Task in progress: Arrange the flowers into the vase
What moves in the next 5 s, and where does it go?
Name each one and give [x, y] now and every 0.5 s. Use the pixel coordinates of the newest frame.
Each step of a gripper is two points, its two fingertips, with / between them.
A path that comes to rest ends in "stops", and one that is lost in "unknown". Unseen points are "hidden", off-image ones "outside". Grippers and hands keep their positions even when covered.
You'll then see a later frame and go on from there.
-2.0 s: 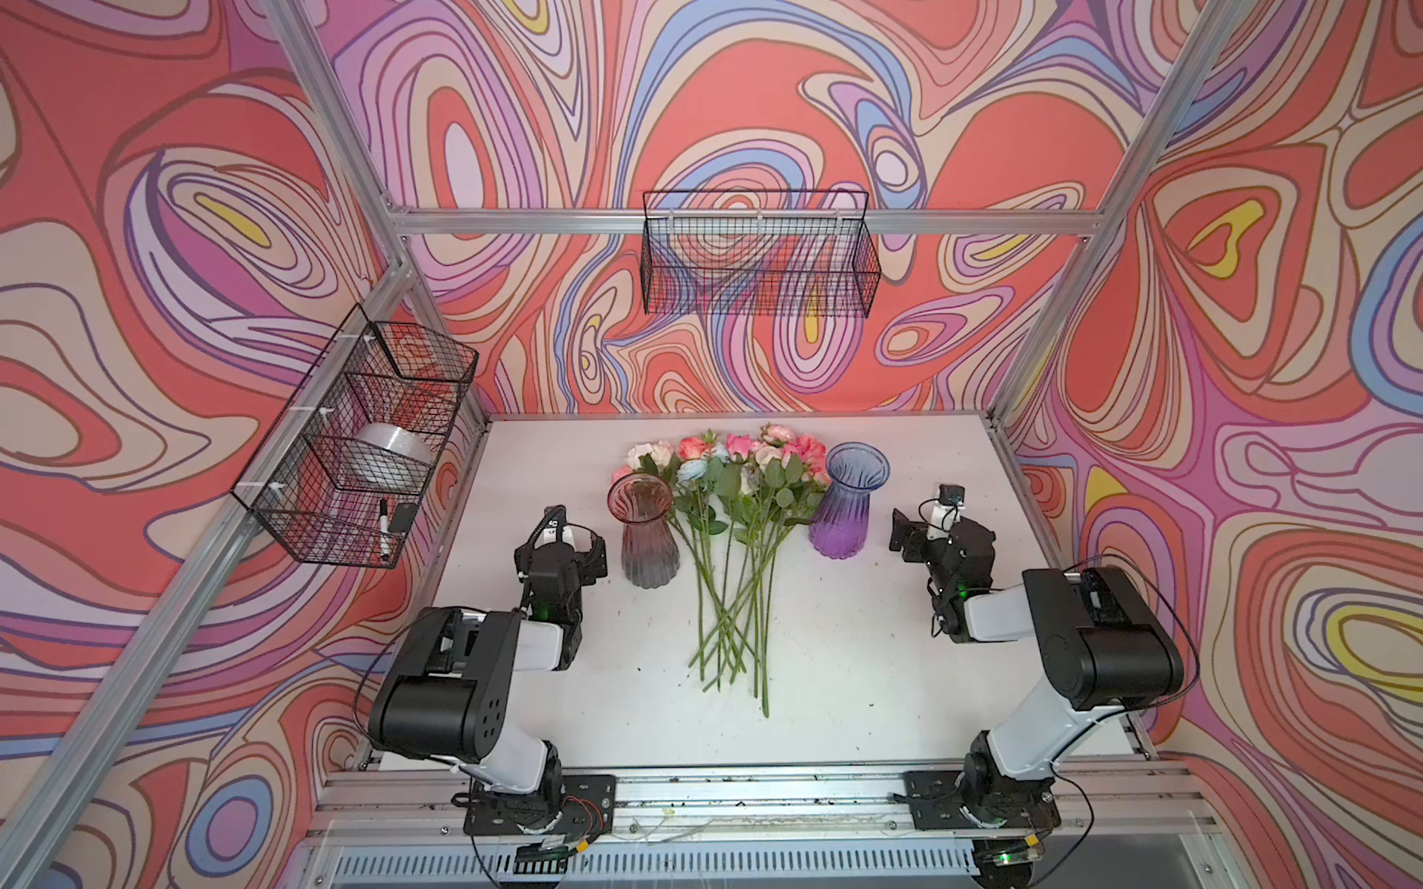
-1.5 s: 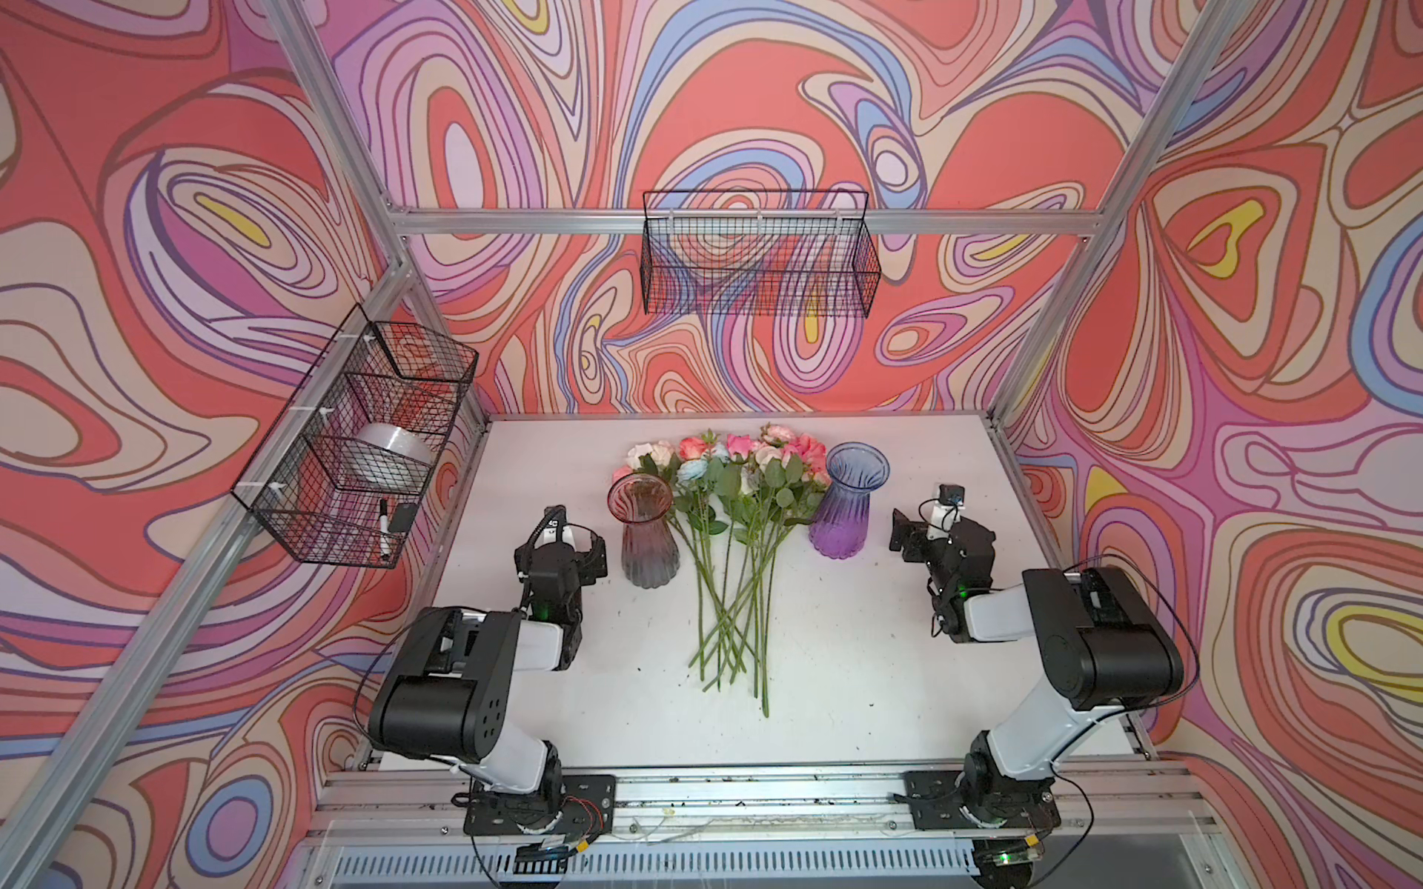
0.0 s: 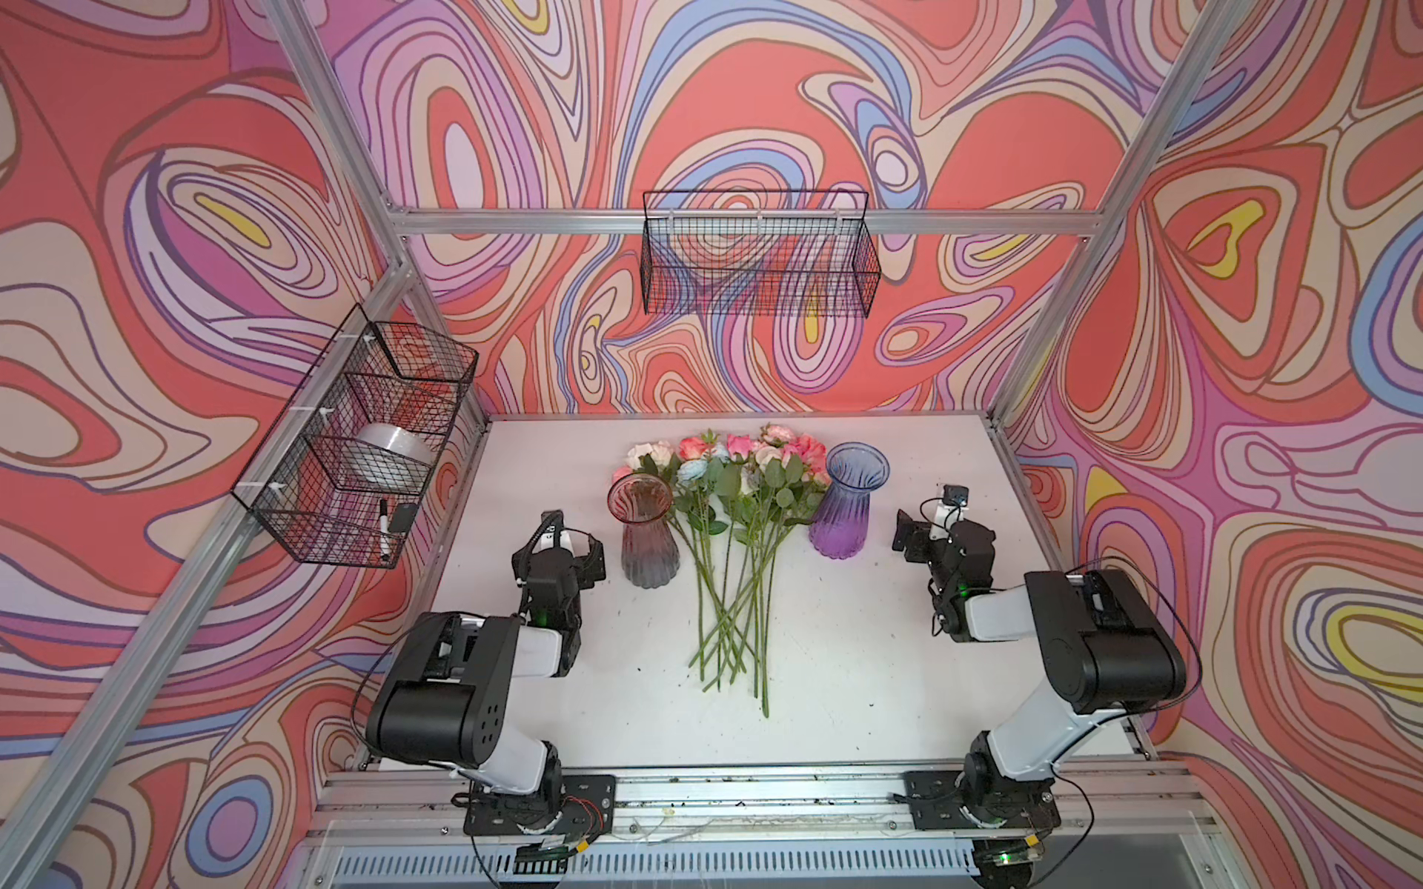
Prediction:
purple glass vase: [847, 500] [847, 500] [847, 500] [847, 500] [847, 499] [846, 498] [851, 510] [858, 526] [872, 538] stops
robot's left gripper: [533, 543]/[589, 537] [455, 494]/[527, 471] [467, 466]/[525, 439] [623, 441]/[659, 433] [666, 470]/[693, 463] [670, 477]/[694, 470] stops
robot's right gripper: [899, 513]/[949, 517] [942, 440]/[994, 461] [924, 457]/[942, 468] [877, 464]/[897, 474] [873, 472]/[882, 476] [873, 469]/[875, 470] [877, 477]/[879, 477] [887, 504]/[889, 505] [908, 518]/[910, 519] [911, 510]/[929, 518] [821, 487]/[826, 488]

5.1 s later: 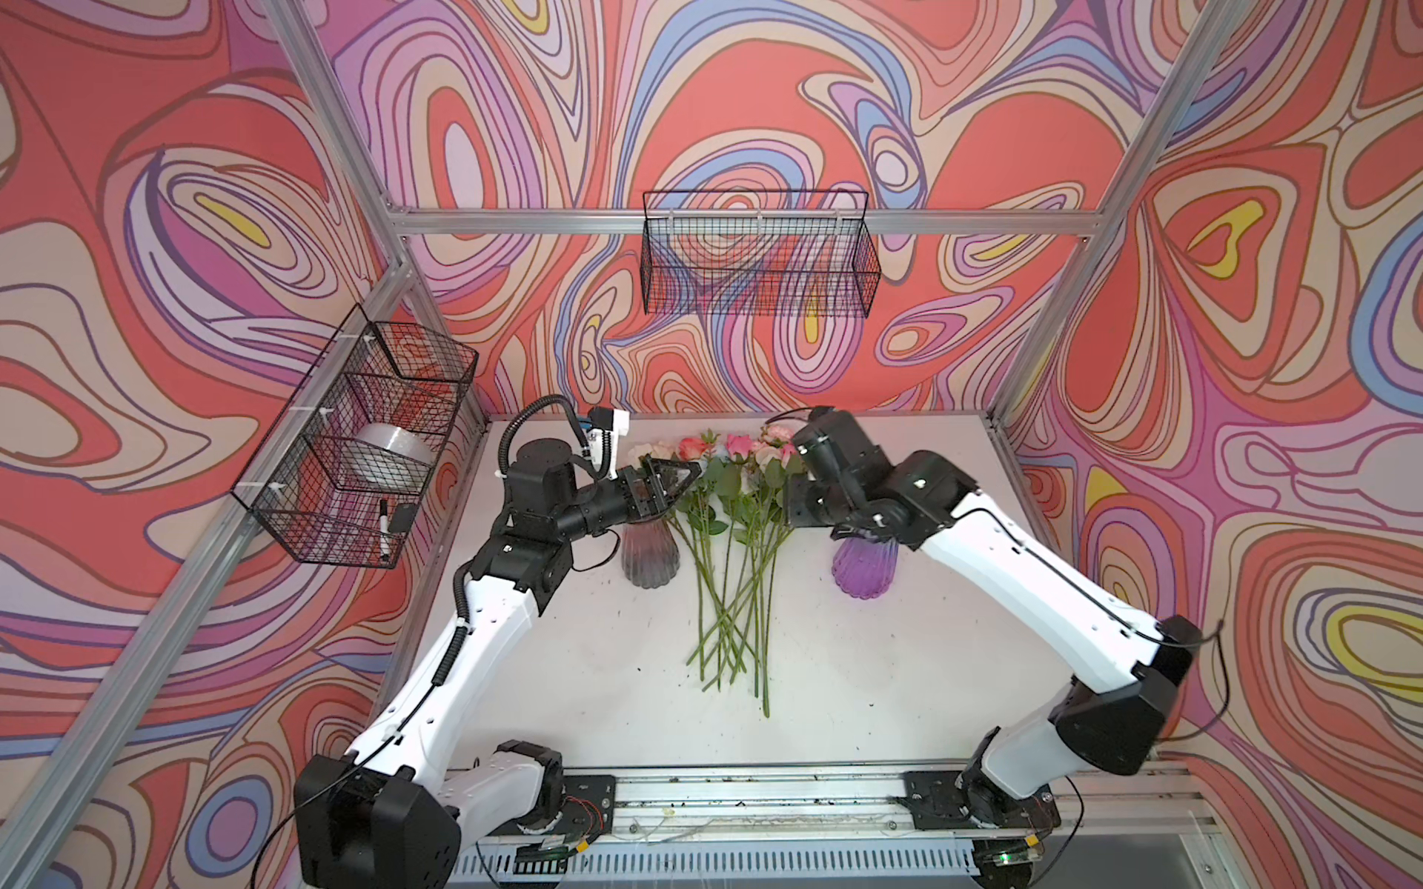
bright pink rose: [780, 533] [780, 533] [780, 533] [780, 533] [780, 533] [781, 533] [784, 533] [787, 512] [810, 449] [898, 352] [989, 304]
robot's left gripper: [673, 478]/[698, 470] [672, 478]/[696, 470] [672, 478]/[697, 470] [673, 479]/[697, 470] [675, 481]/[699, 471] [675, 481]/[699, 472] [675, 481]/[699, 472] [676, 481]/[699, 471] [688, 481]/[708, 474] [756, 523]/[772, 531] [757, 528]/[773, 539]
robot's right gripper: [795, 498]/[799, 498] [750, 543]/[755, 542] [745, 553]/[750, 553] [758, 532]/[765, 532] [778, 525]/[785, 525] [777, 529]/[781, 530] [779, 530]/[779, 530] [774, 494]/[774, 494] [789, 433]/[789, 433] [880, 335]/[880, 335] [969, 306]/[969, 306]

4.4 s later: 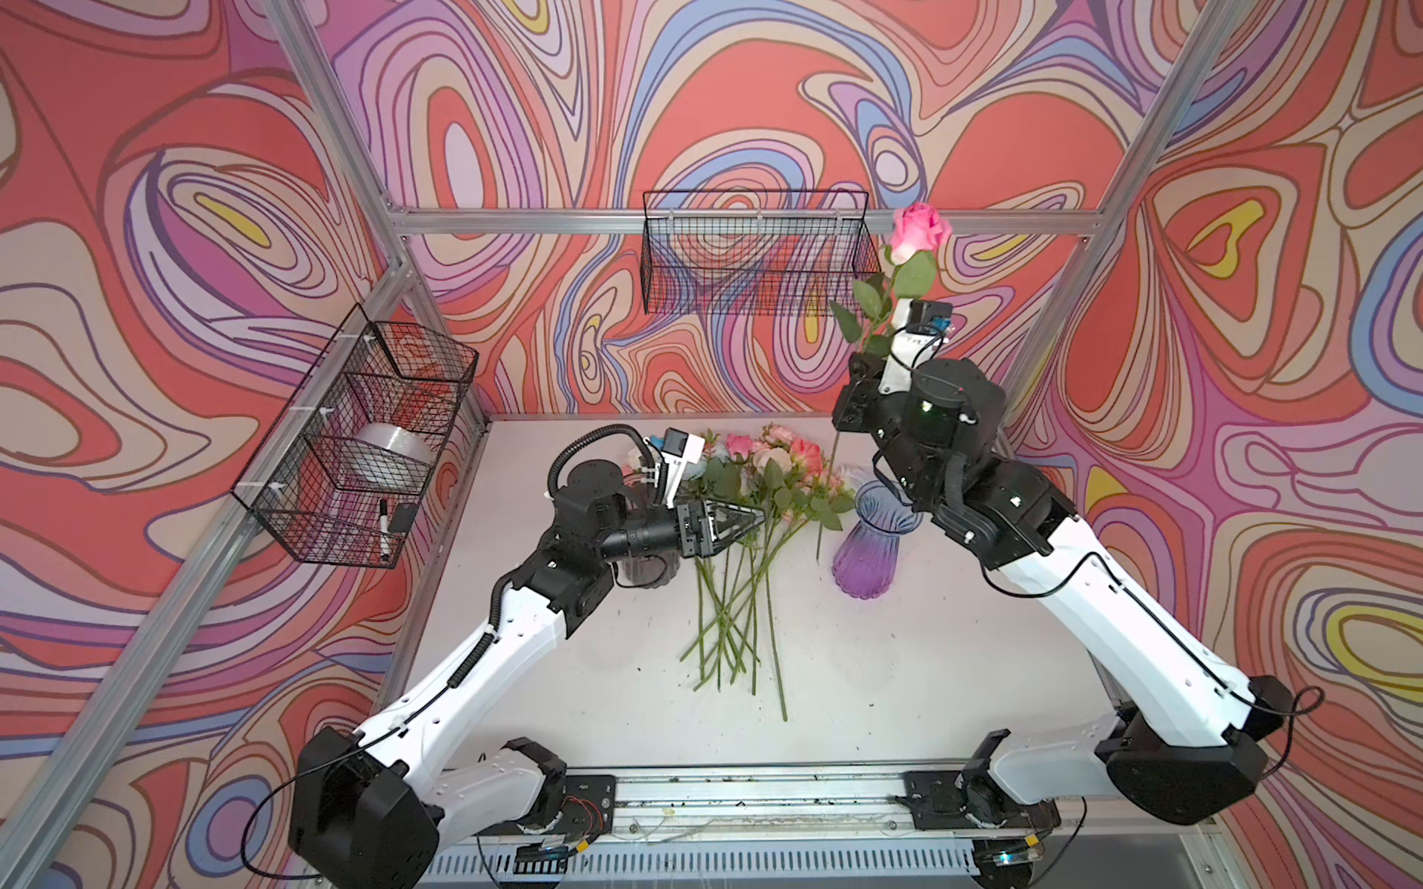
bright pink rose: [874, 367] [996, 293] [959, 349] [923, 404] [900, 438] stops
cream rose: [769, 560] [769, 560] [769, 560] [769, 560] [769, 560] [769, 560] [769, 560] [771, 560] [777, 560] [784, 528] [788, 456]
robot's left gripper: [745, 513]/[762, 518] [757, 528]/[773, 539] [756, 528]/[773, 540] [758, 533]/[776, 543] [749, 530]/[772, 540] [643, 490]/[685, 487] [609, 491]/[648, 480] [615, 493]/[652, 481] [618, 494]/[653, 482] [627, 486]/[662, 478] [668, 486]/[696, 483]
robot's right gripper: [854, 357]/[854, 357] [973, 292]/[973, 292] [917, 420]/[917, 420] [912, 433]/[926, 437] [897, 415]/[913, 418] [771, 493]/[781, 492] [768, 539]/[778, 538] [765, 531]/[774, 531] [762, 537]/[766, 537] [771, 503]/[771, 503] [781, 443]/[781, 443]

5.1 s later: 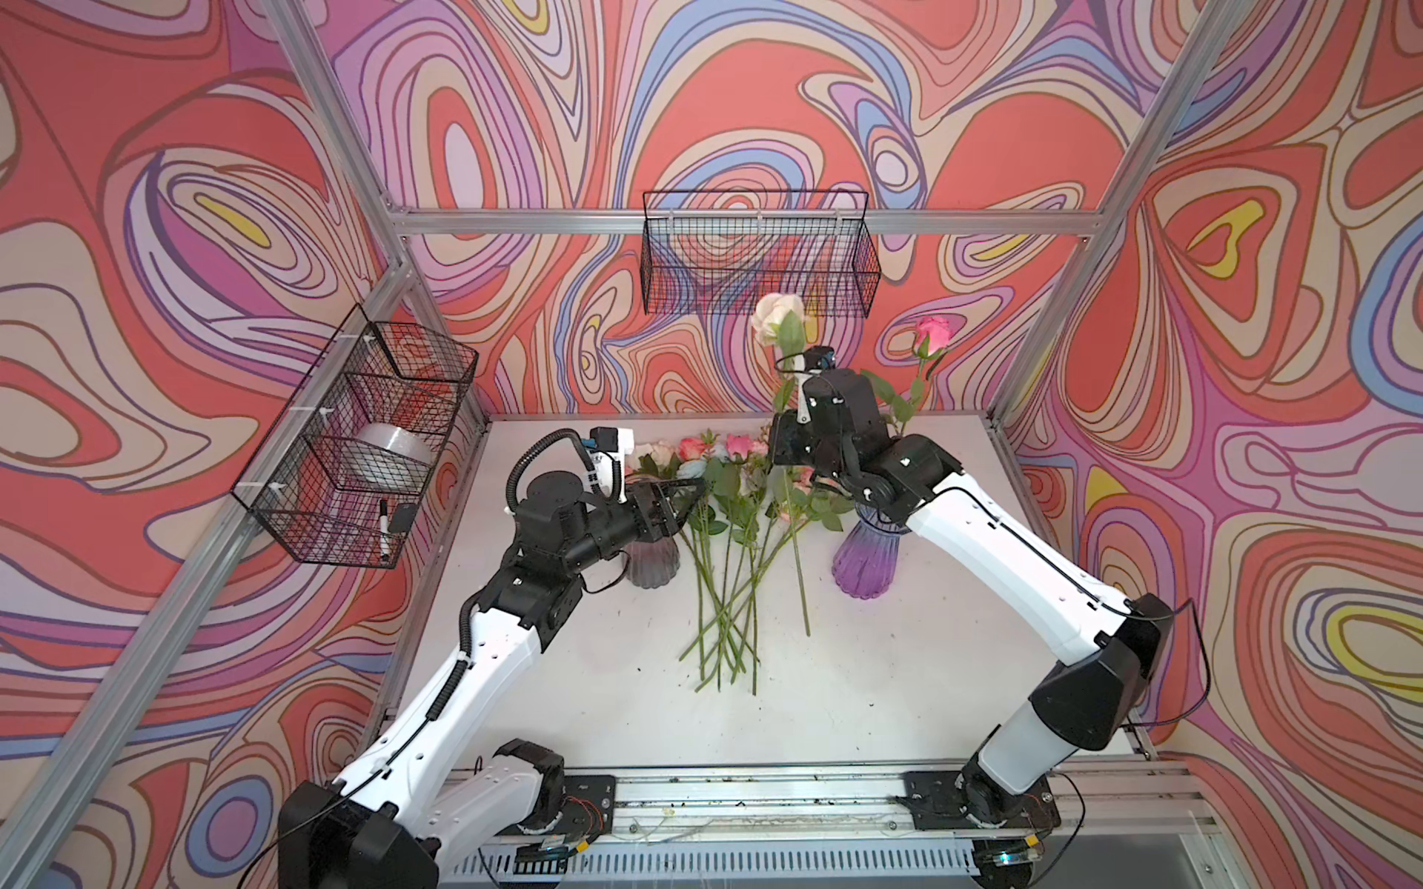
cream rose: [789, 440] [869, 342] [963, 280] [935, 382] [928, 432] stops
pale pink double-bloom flower: [749, 540] [749, 540] [749, 540] [749, 540] [749, 540] [749, 540] [749, 540] [749, 540] [749, 540] [751, 538] [756, 501]
robot's left gripper: [677, 486]/[704, 485] [763, 547]/[786, 561] [764, 549]/[788, 567] [764, 549]/[788, 567] [763, 549]/[789, 567] [762, 547]/[788, 566] [720, 523]/[755, 540] [617, 500]/[666, 500] [630, 508]/[678, 508] stops
robot's right gripper: [776, 422]/[776, 422] [848, 342]/[848, 342] [943, 287]/[943, 287] [922, 393]/[922, 393] [926, 421]/[935, 424] [923, 424]/[934, 427] [815, 449]/[825, 452] [762, 530]/[768, 531] [742, 546]/[749, 547] [740, 553]/[742, 554] [746, 516]/[746, 516]

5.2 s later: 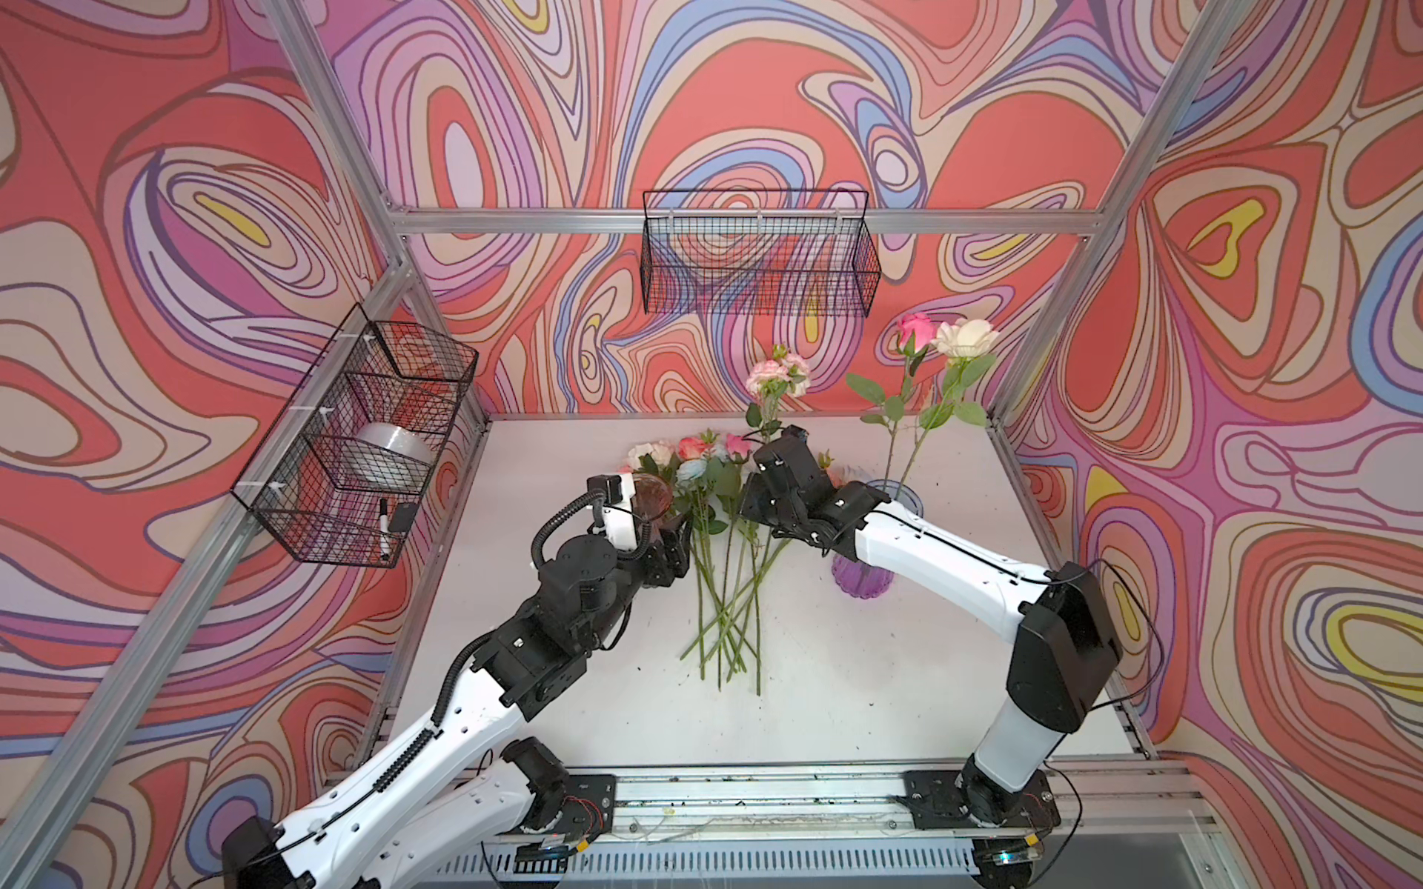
pale pink double-bloom flower: [758, 487] [745, 468] [724, 442] [758, 379] [842, 320] [926, 261] [933, 323] [933, 396] stops
robot's left gripper: [643, 510]/[691, 513] [643, 506]/[691, 511] [649, 505]/[696, 512] [682, 511]/[726, 528] [761, 549]/[789, 566] [765, 555]/[791, 572] [765, 554]/[791, 572] [764, 553]/[790, 571] [762, 553]/[790, 571] [717, 521]/[754, 541] [590, 502]/[642, 494]
robot's right gripper: [748, 496]/[748, 496] [741, 491]/[741, 491] [711, 500]/[711, 500] [750, 438]/[750, 438] [846, 364]/[846, 364] [922, 350]/[922, 350] [915, 422]/[915, 422] [906, 466]/[911, 467] [908, 474]/[923, 476] [902, 440]/[915, 443] [777, 519]/[788, 519]

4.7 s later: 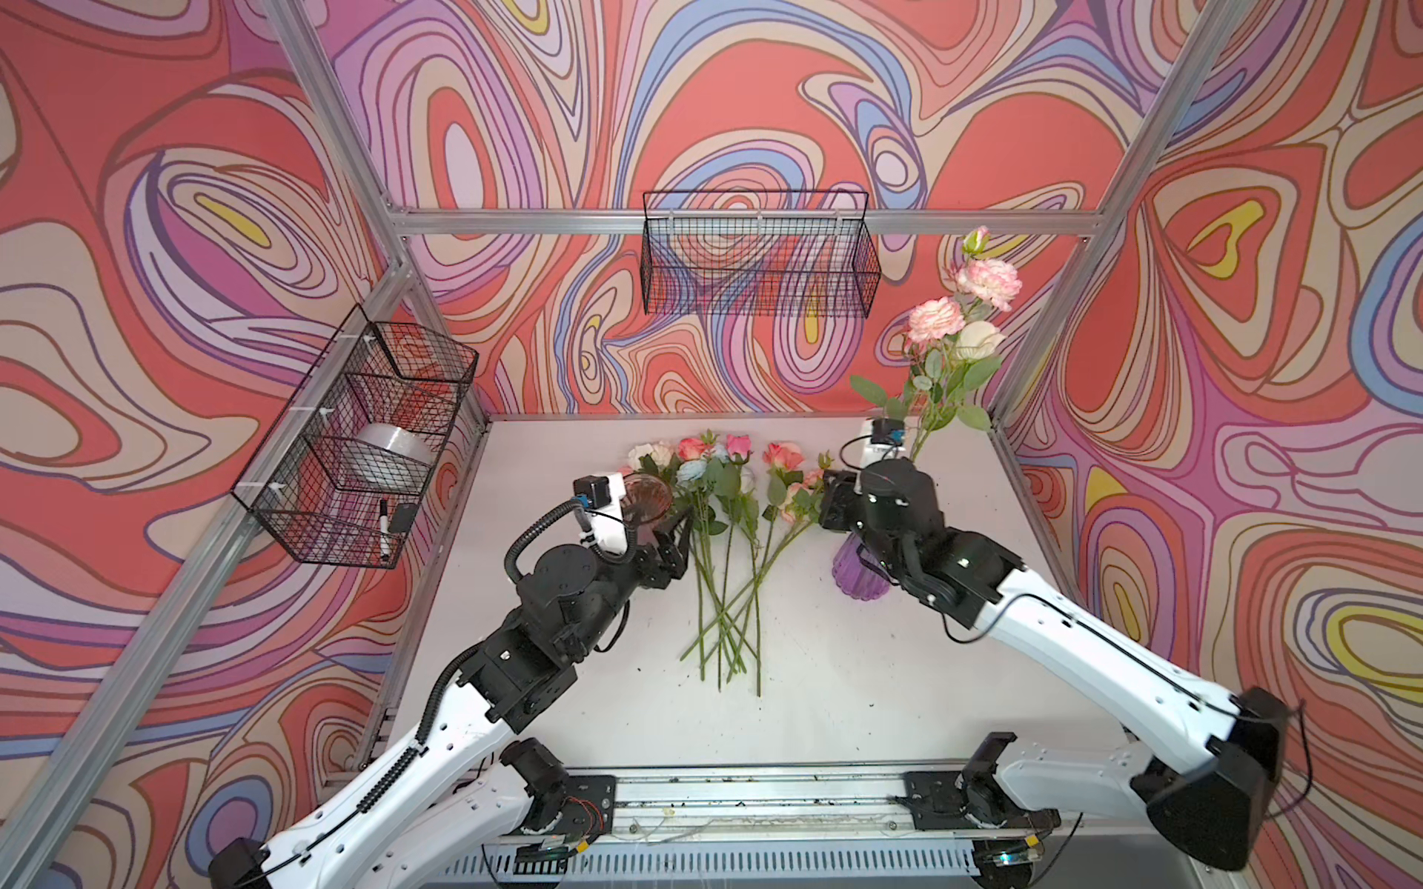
blue-white rose: [749, 556] [749, 556] [756, 558] [762, 519] [769, 487] [767, 451] [857, 381] [913, 354] [930, 370] [908, 429] [895, 457]
robot's left gripper: [644, 504]/[690, 509] [586, 505]/[639, 495] [595, 507]/[647, 498] [602, 507]/[654, 500] [616, 506]/[667, 503] [662, 507]/[709, 516] [753, 545]/[783, 563] [776, 567]/[802, 588] stops
robot's right gripper: [827, 473]/[838, 474] [754, 530]/[765, 530] [756, 562]/[756, 562] [762, 522]/[762, 522] [769, 488]/[769, 488] [768, 460]/[768, 460] [856, 406]/[856, 406] [950, 337]/[950, 337] [928, 387]/[928, 387] [916, 444]/[925, 445] [897, 462]/[913, 463]

